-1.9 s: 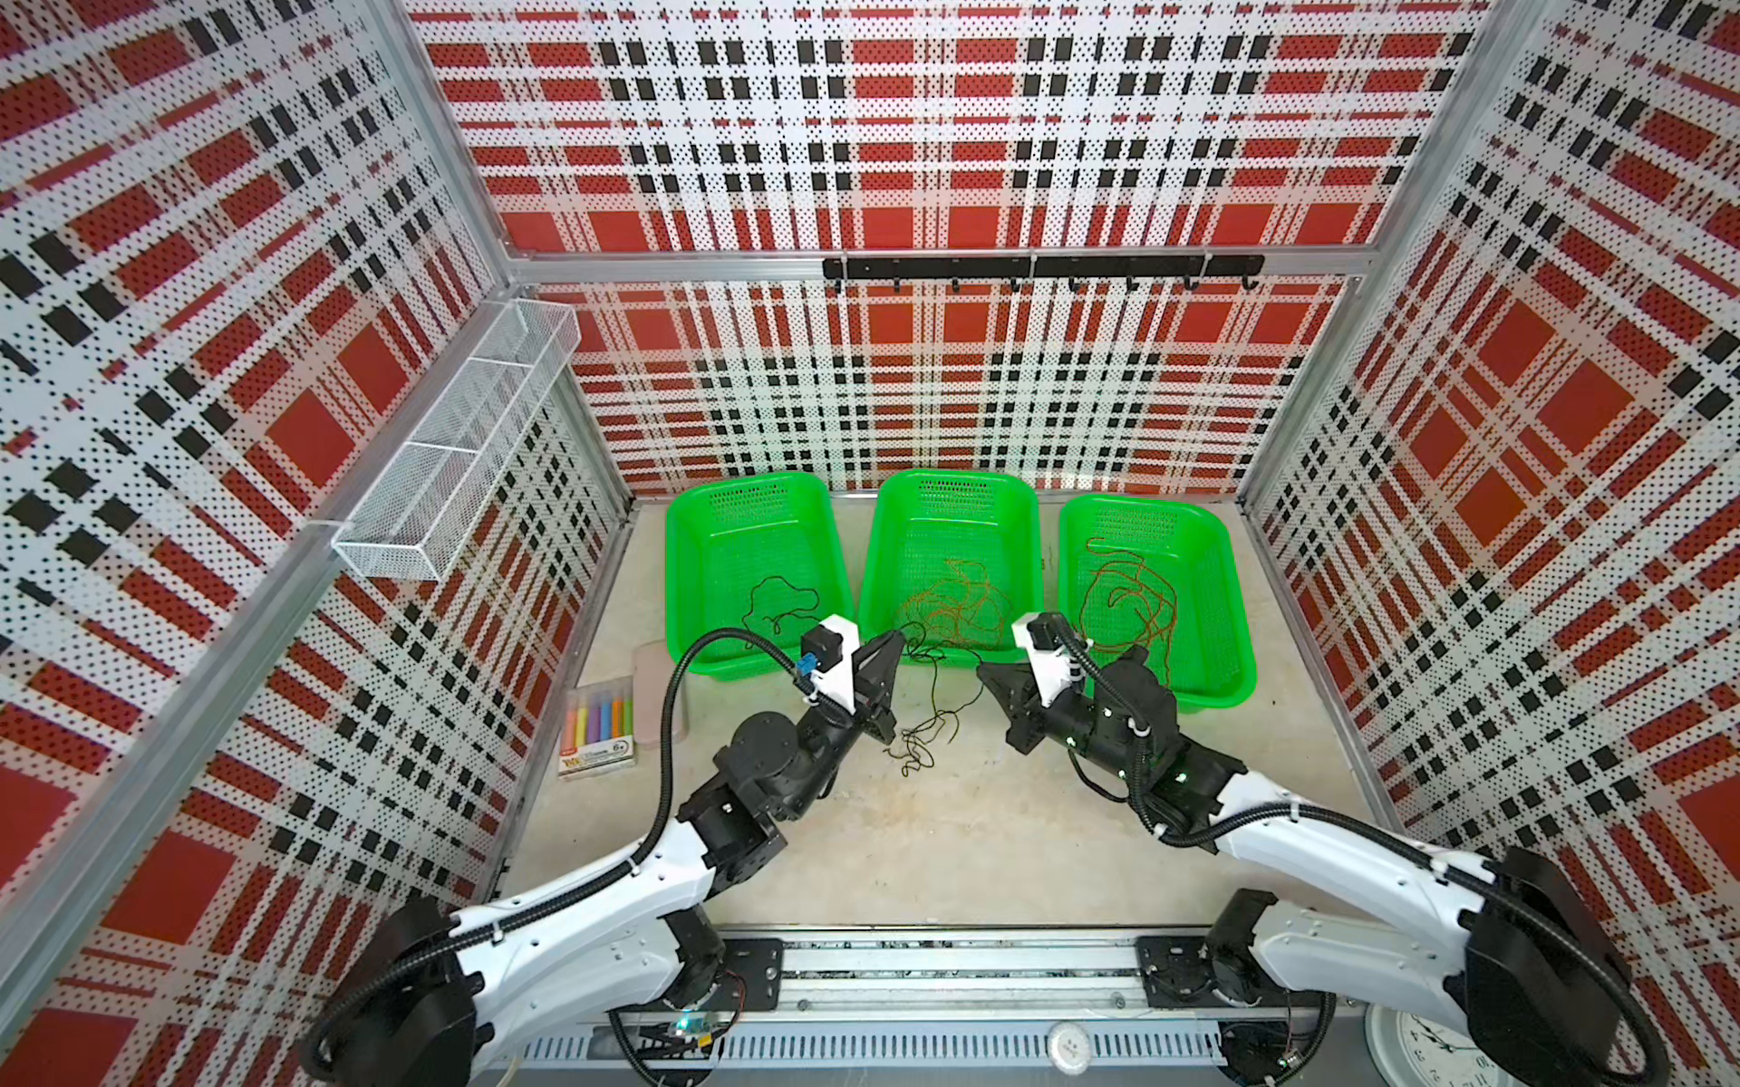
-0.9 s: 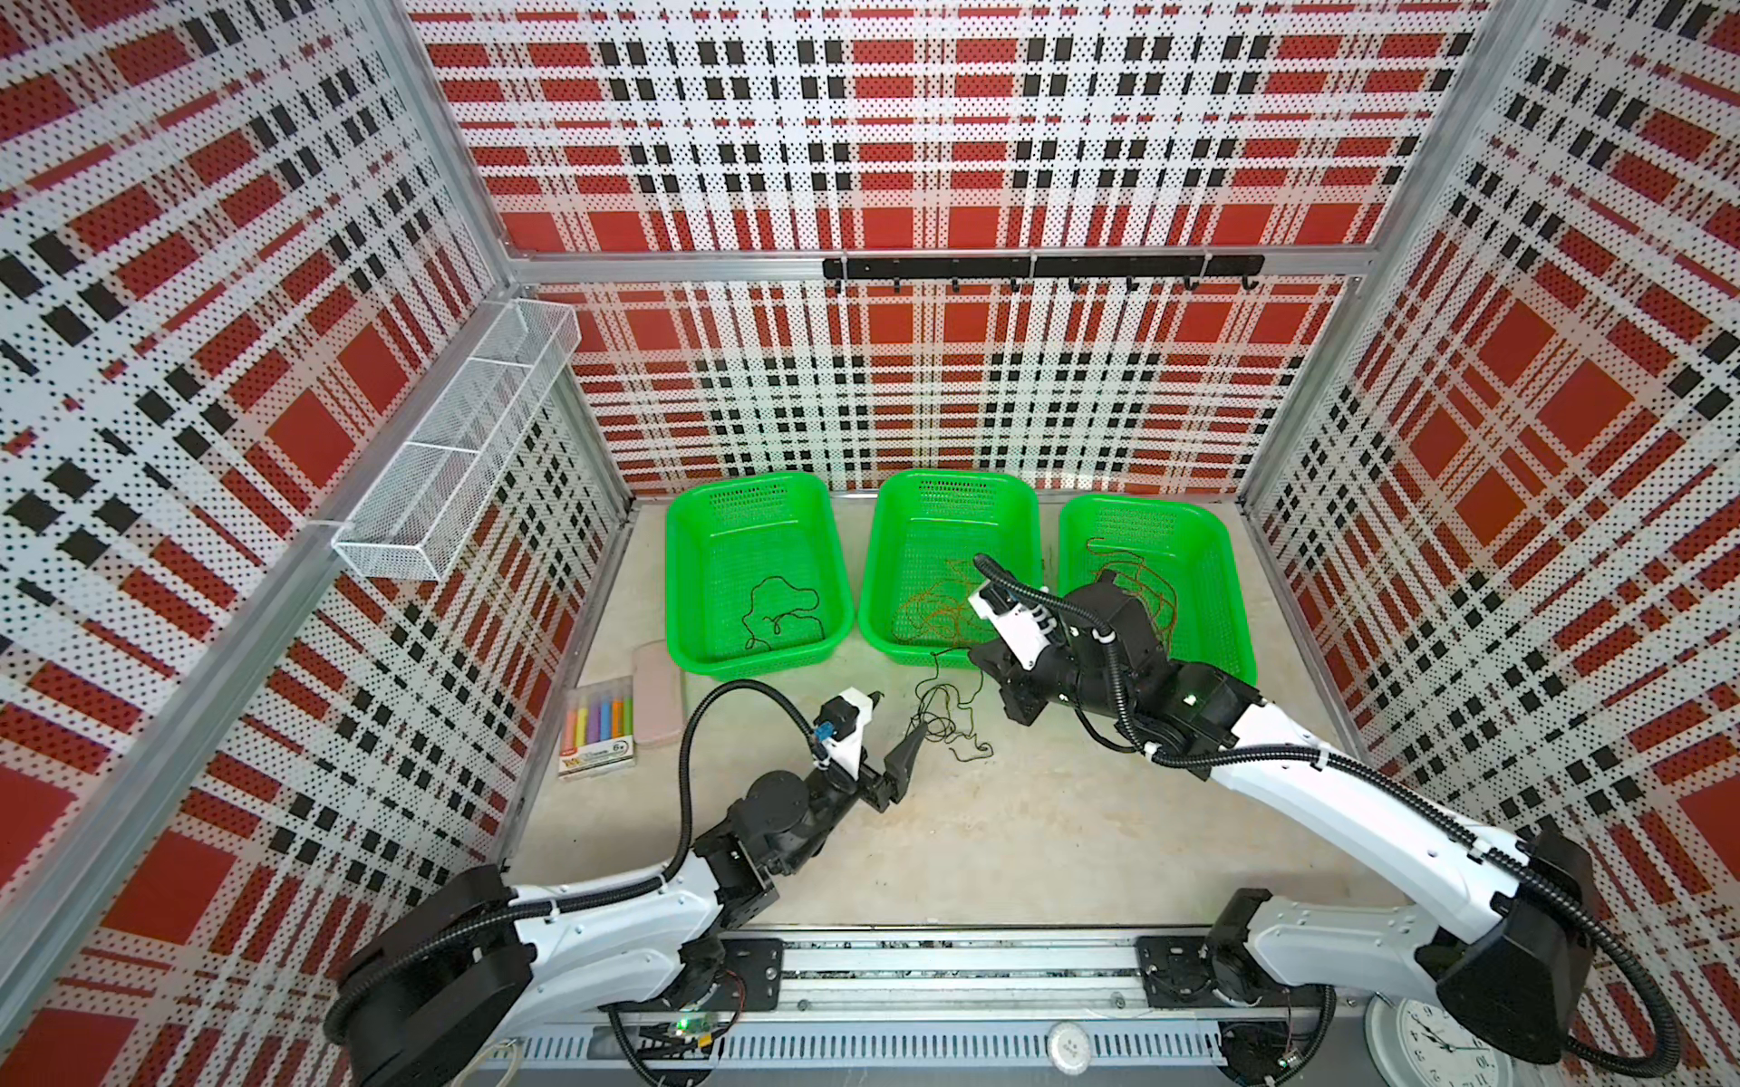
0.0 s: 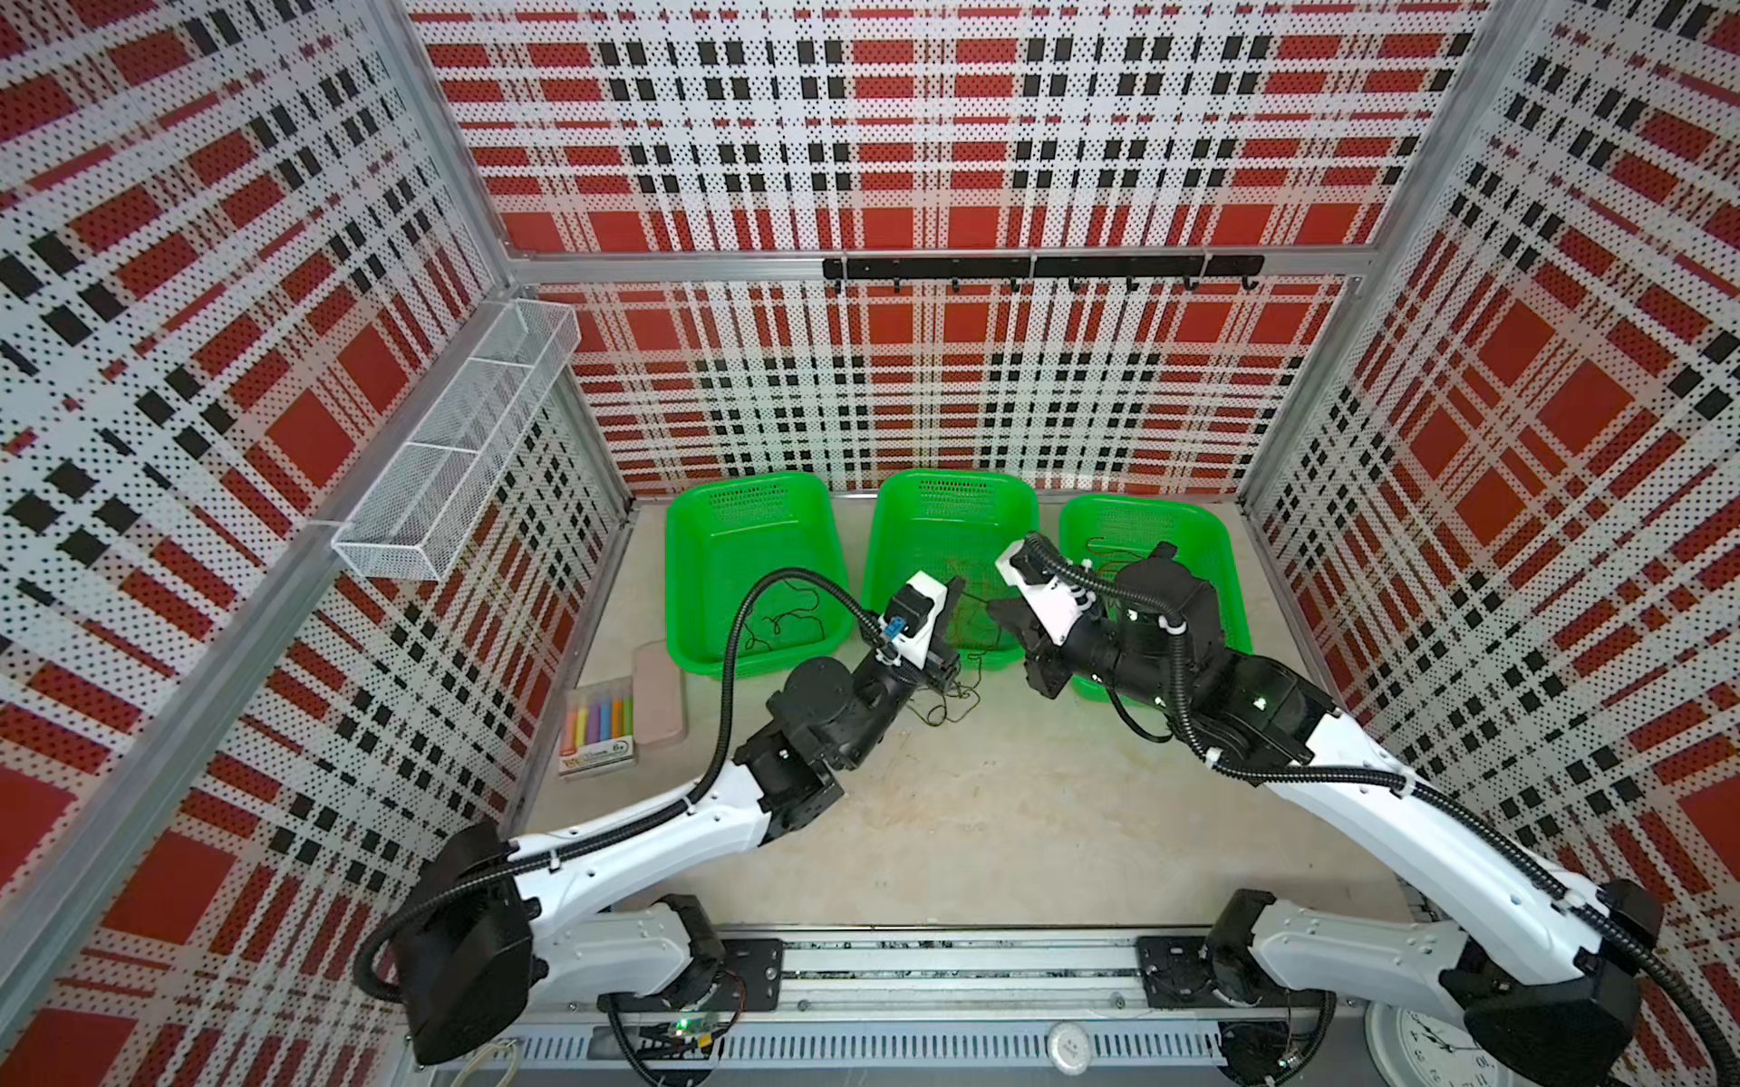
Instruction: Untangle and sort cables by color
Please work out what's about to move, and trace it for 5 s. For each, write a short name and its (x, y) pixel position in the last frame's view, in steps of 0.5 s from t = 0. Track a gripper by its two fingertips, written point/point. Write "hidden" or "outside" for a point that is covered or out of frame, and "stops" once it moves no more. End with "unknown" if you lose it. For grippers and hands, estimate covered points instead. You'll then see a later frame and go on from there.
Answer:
black cable: (954, 677) (963, 679) (973, 620) (974, 596) (960, 581) (859, 560) (778, 540) (778, 590) (780, 590) (765, 595) (759, 595)
black cable: (949, 693) (964, 729) (946, 705) stops
robot's left gripper: (956, 578)/(958, 579) (975, 524)/(977, 525) (973, 496)/(976, 497) (965, 471)/(967, 473) (950, 456)/(952, 458) (841, 411)/(844, 412) (744, 415)/(746, 416) (713, 483)/(779, 496) (709, 499)/(786, 507) (674, 523)/(742, 520) (737, 562)/(801, 567)
robot's right gripper: (994, 606)/(995, 605) (962, 655)/(989, 625) (965, 699)/(972, 692) (964, 720)/(993, 690) (943, 703)/(972, 673) (934, 689)/(935, 689) (925, 702)/(953, 676) (990, 677)/(1030, 662) (1030, 690)/(1071, 682) (1023, 702)/(1062, 692) (1017, 712)/(1056, 701)

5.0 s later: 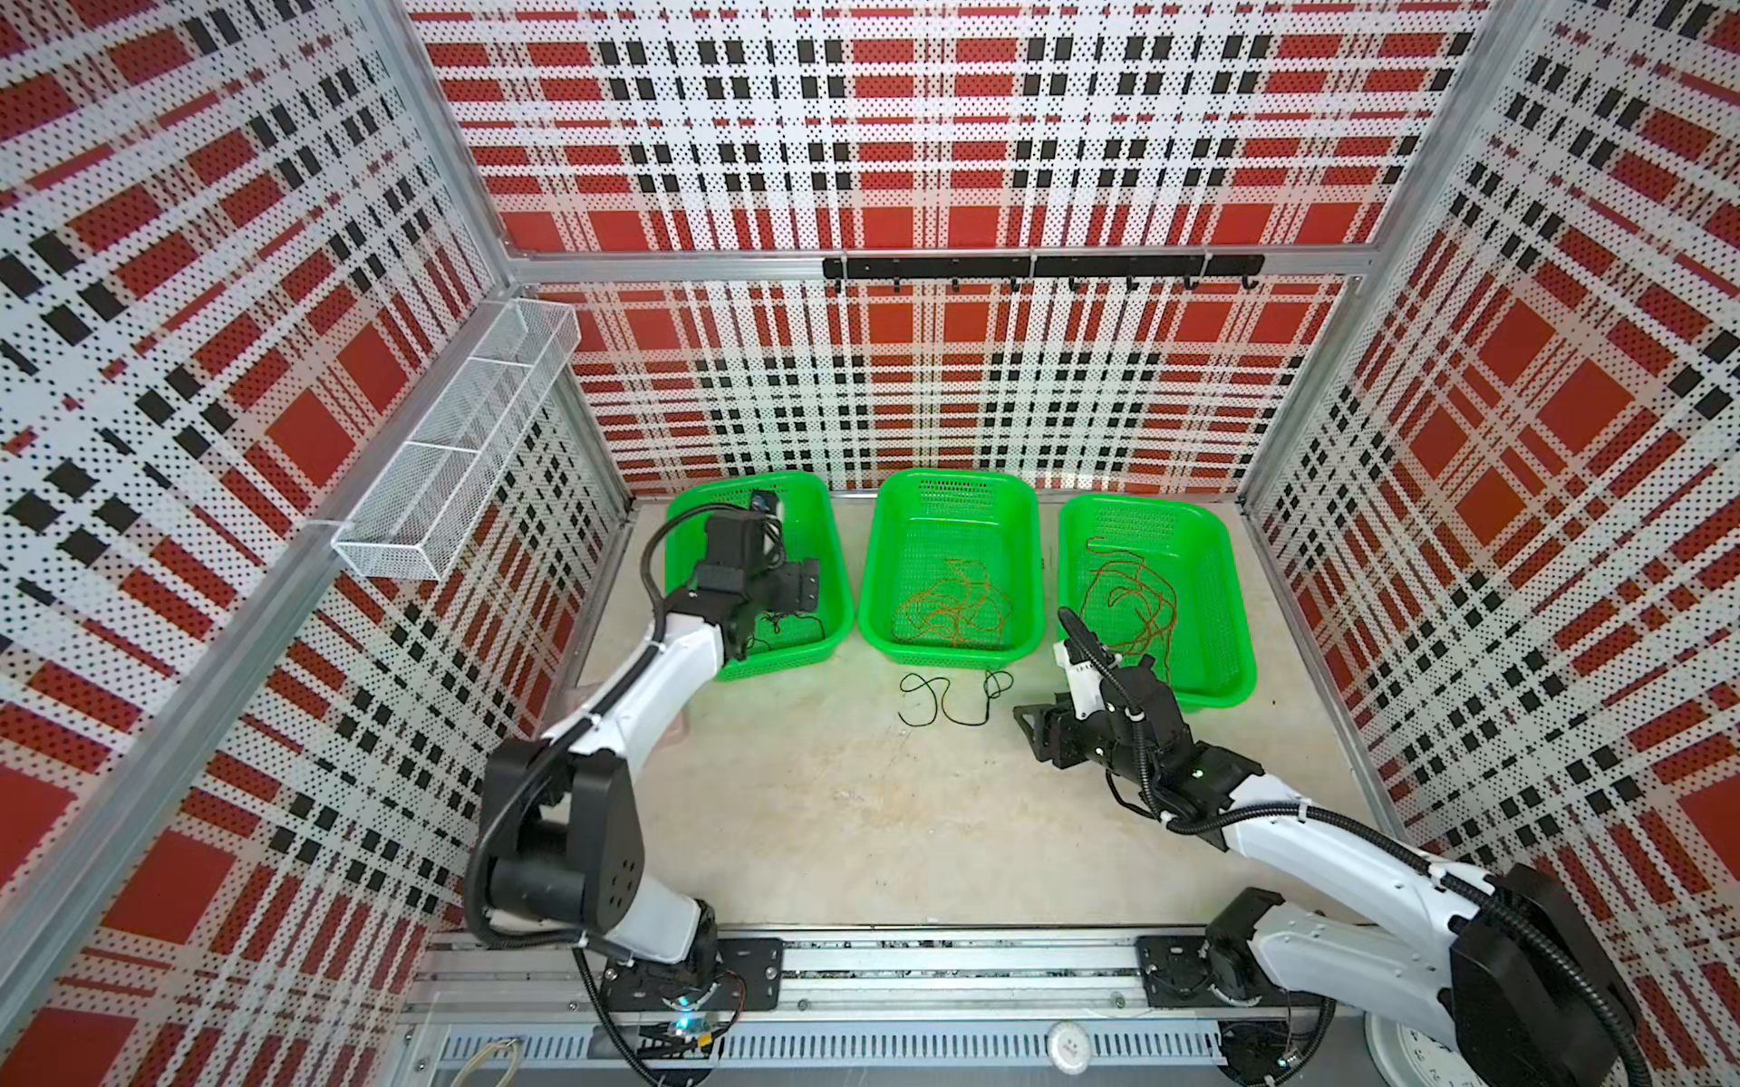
black cable: (954, 698) (954, 698) (957, 697) (959, 690) (947, 658) (944, 620) (950, 616) (958, 617) (964, 619) (971, 618) (982, 614)
robot's left gripper: (749, 566)/(812, 573) (859, 689)/(900, 704) (896, 679)/(921, 689) (910, 684)/(912, 685) (908, 630)/(910, 631) (905, 575)/(907, 576) (927, 578)/(929, 579) (925, 565)/(927, 566) (931, 567)/(934, 568) (952, 581)/(954, 582) (964, 580)/(966, 581)
robot's right gripper: (1017, 711)/(1056, 700) (1023, 700)/(1063, 689) (1033, 704)/(1073, 694) (1031, 712)/(1071, 702) (1010, 708)/(1048, 694) (941, 716)/(970, 673) (948, 683)/(966, 655) (985, 716)/(1006, 682) (974, 709)/(992, 679) (960, 691)/(976, 669) (967, 674)/(975, 664)

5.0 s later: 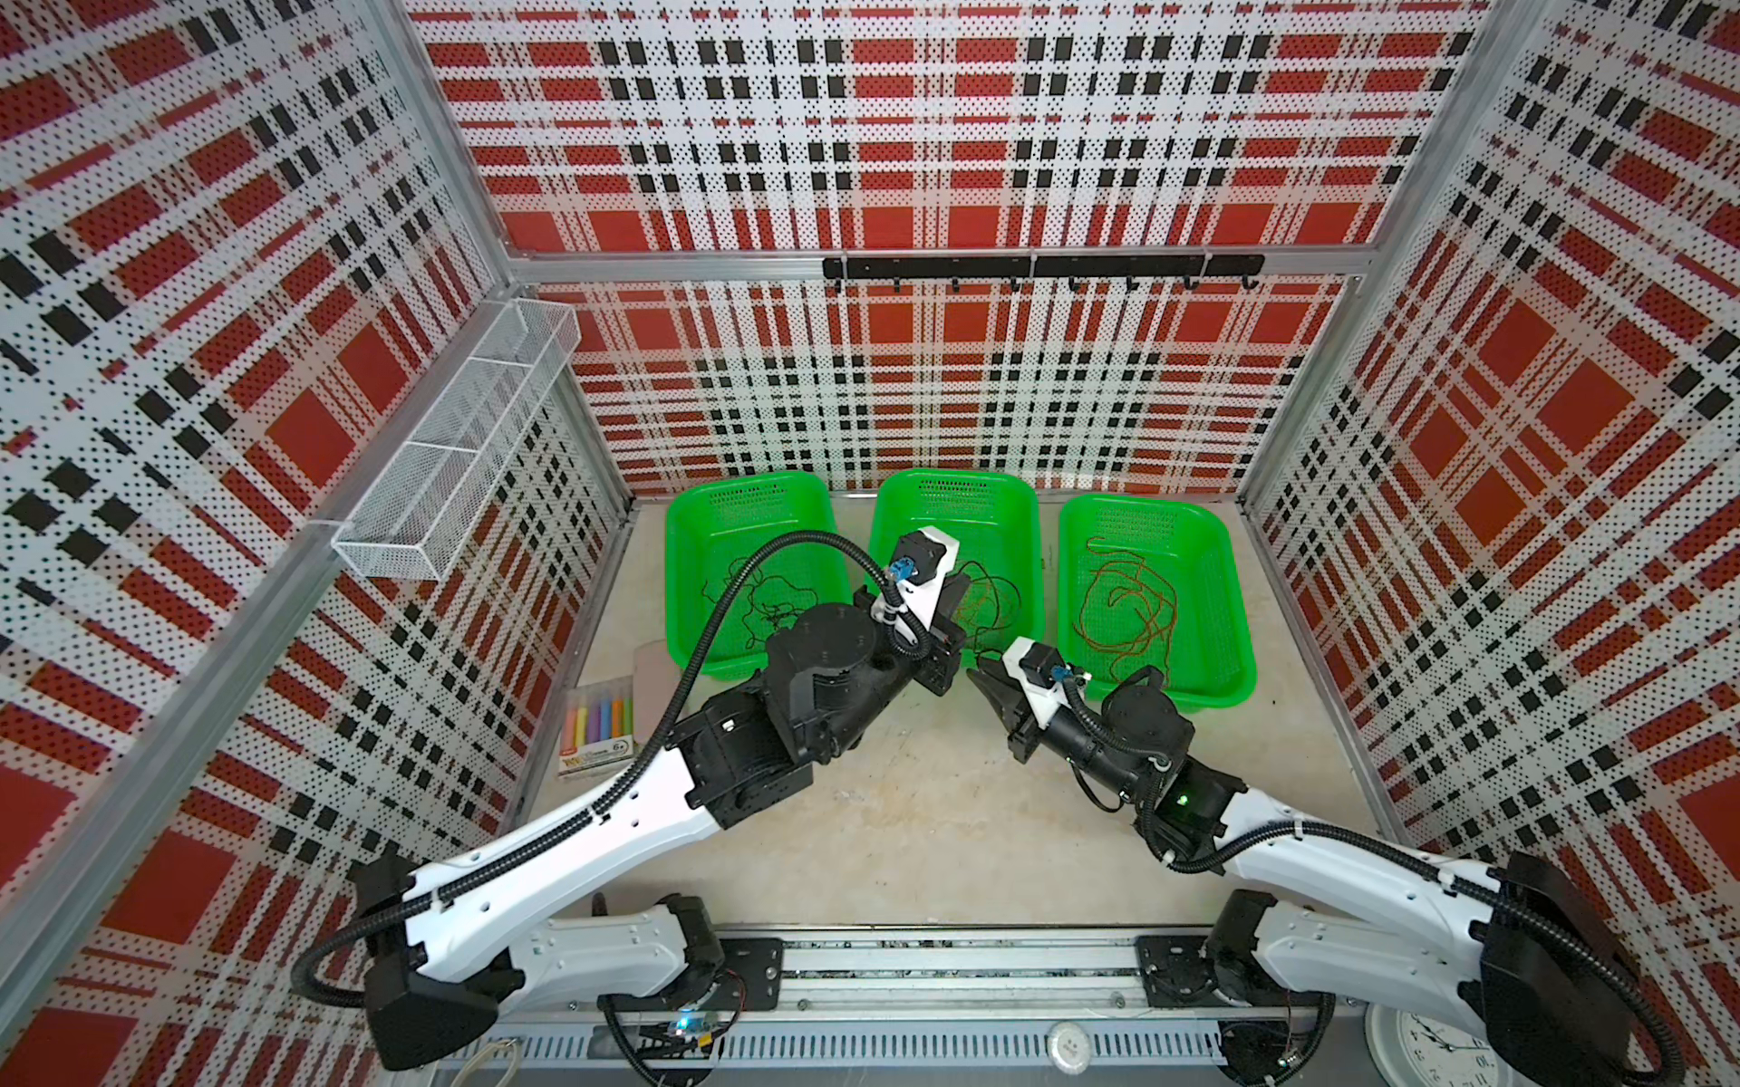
black cable: (982, 614) (971, 611) (917, 594) (864, 566) (806, 558) (778, 576) (770, 586) stops
robot's left gripper: (964, 580)/(966, 581) (956, 575)/(958, 576) (803, 467)/(805, 468) (683, 422)/(686, 422) (674, 433)/(675, 433) (701, 479)/(703, 479) (667, 507)/(725, 499) (676, 559)/(755, 550) (667, 680)/(740, 662) (664, 671)/(734, 656) (663, 646)/(733, 631)
robot's right gripper: (967, 674)/(975, 664) (973, 666)/(974, 665) (1017, 696)/(1018, 695) (1029, 710)/(1030, 710) (913, 621)/(914, 621) (806, 555)/(807, 554) (816, 594)/(862, 562) (962, 617)/(1024, 580) (1148, 677)/(1225, 680) (1125, 645)/(1192, 640) (1126, 629)/(1193, 625)

